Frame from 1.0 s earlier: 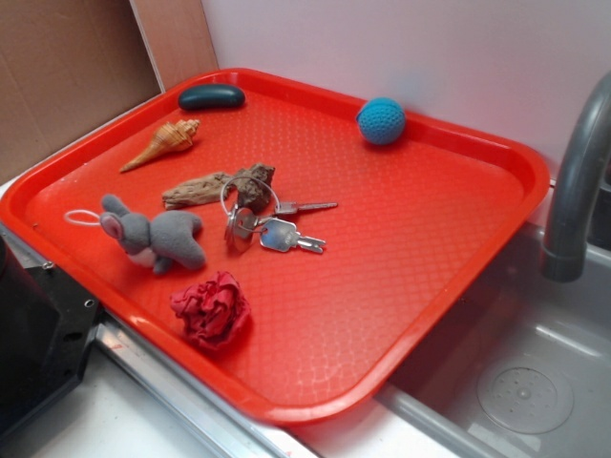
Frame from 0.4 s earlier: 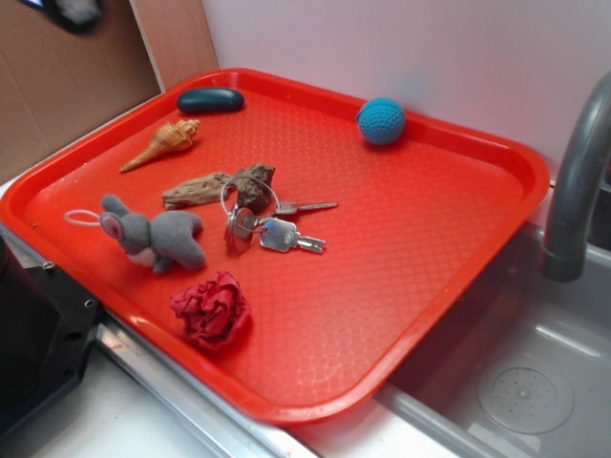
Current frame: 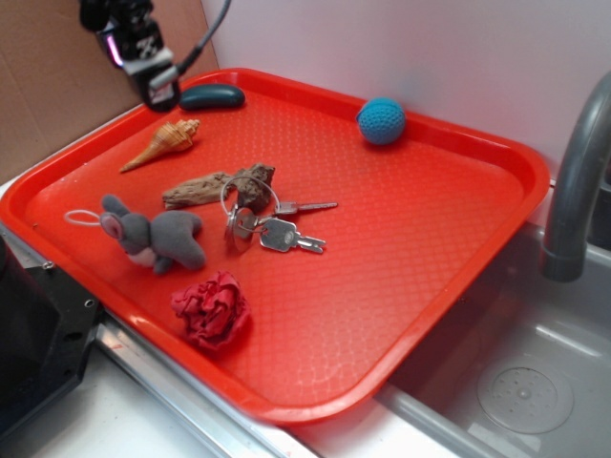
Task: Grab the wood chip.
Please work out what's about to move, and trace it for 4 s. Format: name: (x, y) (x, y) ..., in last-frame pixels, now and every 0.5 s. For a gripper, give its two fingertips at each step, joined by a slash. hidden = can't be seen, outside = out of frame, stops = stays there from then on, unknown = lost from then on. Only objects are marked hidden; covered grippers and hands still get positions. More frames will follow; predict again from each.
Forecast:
keys on a ring: (268, 219) (268, 219) (268, 219) (274, 219) (280, 219) (282, 220) stops
gray plush bunny: (150, 237) (150, 237) (150, 237) (150, 237) (150, 238) (145, 241) (140, 244) stops
robot's right gripper: (145, 69)/(173, 101) (125, 128)/(138, 170) (143, 152)/(156, 191) (212, 171)/(226, 211) (217, 179)/(231, 217) (193, 186)/(206, 221) (194, 192)/(203, 213) (146, 116)/(167, 133) outside

